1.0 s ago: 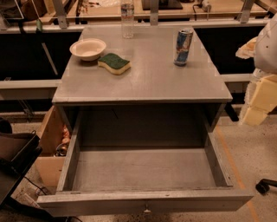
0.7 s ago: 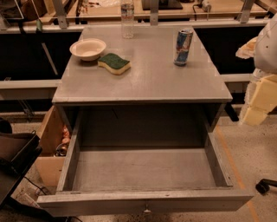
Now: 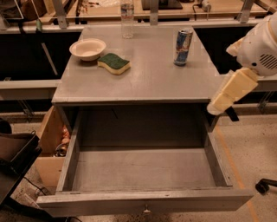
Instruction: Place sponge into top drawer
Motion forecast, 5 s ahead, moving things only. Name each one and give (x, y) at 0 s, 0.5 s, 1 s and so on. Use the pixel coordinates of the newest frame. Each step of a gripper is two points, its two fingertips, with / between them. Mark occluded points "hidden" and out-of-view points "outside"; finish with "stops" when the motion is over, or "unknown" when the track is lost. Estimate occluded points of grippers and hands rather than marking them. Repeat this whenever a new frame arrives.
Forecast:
robot gripper with yellow fingers: (211, 111)/(227, 50) (185, 104)/(212, 54) (175, 90)/(209, 40) (168, 76)/(207, 27) (161, 72)/(200, 26) (140, 69)/(176, 30) (121, 68)/(154, 33) (112, 71)/(141, 38) (105, 75)/(130, 47) (103, 79)/(124, 56) (102, 78)/(121, 58)

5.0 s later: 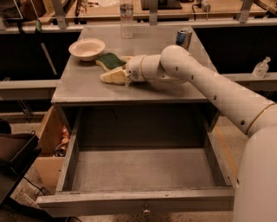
green and yellow sponge: (111, 63) (110, 63) (111, 63) (118, 62) (134, 58) (148, 74) (152, 94) (151, 117) (151, 140) (138, 136) (134, 134)
robot gripper with yellow fingers: (102, 78)/(121, 58) (106, 73)/(119, 59) (109, 72)/(121, 59) (116, 71)/(129, 57) (132, 68)/(144, 53) (149, 84)/(159, 66) (155, 105)/(163, 86) (155, 127)/(161, 109) (156, 150)/(160, 132) (142, 144)/(145, 127) (138, 142)/(142, 126)

